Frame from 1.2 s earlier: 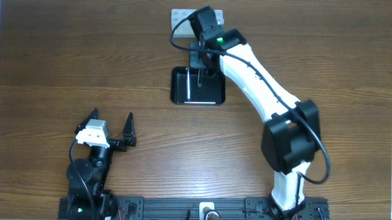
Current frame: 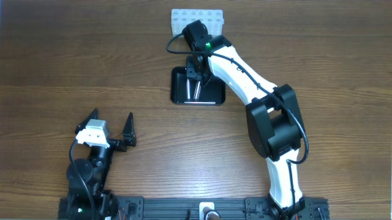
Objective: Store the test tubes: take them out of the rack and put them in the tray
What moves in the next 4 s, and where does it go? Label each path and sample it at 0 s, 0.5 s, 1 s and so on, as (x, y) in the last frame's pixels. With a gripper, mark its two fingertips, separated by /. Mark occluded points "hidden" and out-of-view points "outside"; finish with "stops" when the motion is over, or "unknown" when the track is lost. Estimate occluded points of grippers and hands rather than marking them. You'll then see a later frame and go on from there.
clear test tube: (198, 89) (208, 91) stops
robot's right gripper: (194, 74)/(203, 74) (202, 30)/(234, 28) (256, 25)/(293, 24) (277, 92)/(314, 94) (274, 107)/(308, 109) (270, 112)/(303, 114) (273, 111)/(307, 113) stops

